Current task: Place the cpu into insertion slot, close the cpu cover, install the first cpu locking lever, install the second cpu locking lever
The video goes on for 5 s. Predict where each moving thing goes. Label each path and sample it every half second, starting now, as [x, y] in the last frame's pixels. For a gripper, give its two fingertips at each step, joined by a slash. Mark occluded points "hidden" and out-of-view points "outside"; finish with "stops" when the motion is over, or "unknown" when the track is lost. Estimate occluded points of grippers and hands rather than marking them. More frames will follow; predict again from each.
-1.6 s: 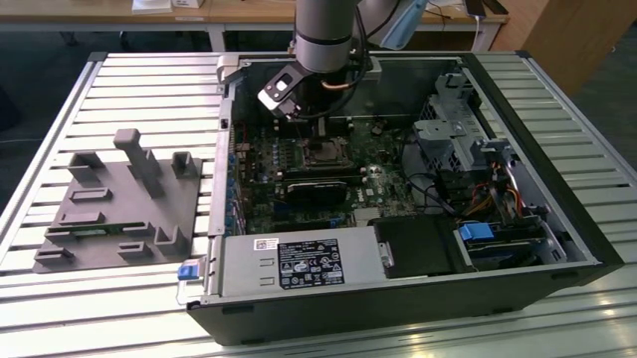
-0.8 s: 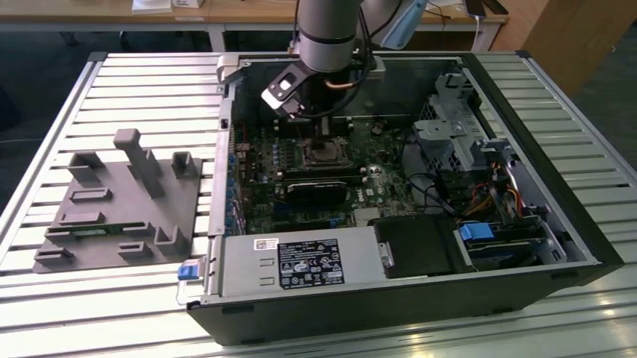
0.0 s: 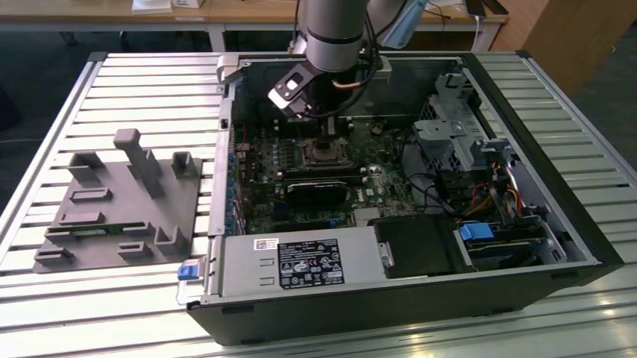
gripper: [323, 153]/[323, 152] [325, 153]/[325, 152] [326, 153]/[326, 152] [326, 152]/[326, 152] [326, 151]/[326, 150] [326, 149]/[326, 148] [326, 145]/[326, 144] [327, 140]/[327, 139] [328, 134]/[327, 133] stops

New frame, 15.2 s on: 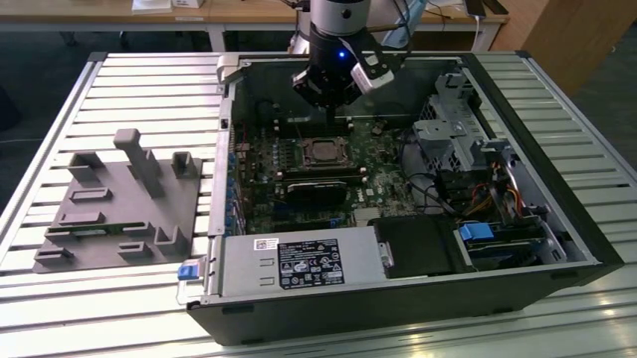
gripper: [329, 126]/[327, 126] [326, 126]/[325, 126] [320, 127]/[318, 127] [314, 128]/[313, 128] [311, 128]/[309, 129] [307, 129]/[305, 129] [301, 129]/[299, 129] [293, 130]/[292, 130] [289, 130]/[288, 130] [286, 128]/[285, 128] [286, 125]/[284, 125]

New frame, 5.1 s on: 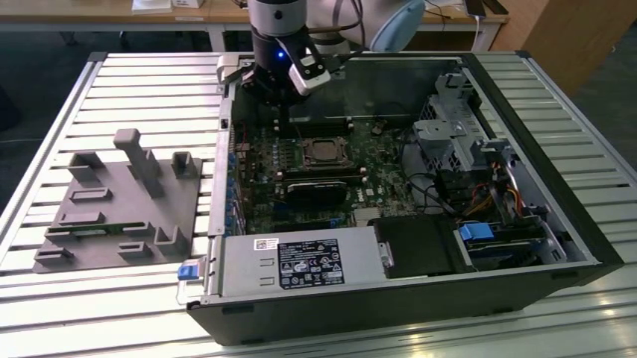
metal CPU locking lever: [299, 132] [299, 132] [301, 130] [310, 128] [316, 131] stops
gripper: [285, 125]/[284, 125] [287, 124]/[286, 124] [294, 124]/[293, 124] [306, 124]/[305, 124] [314, 124]/[312, 124] [314, 122]/[313, 123] [315, 123]/[313, 124] [317, 126]/[316, 126] [319, 128]/[318, 128] stops

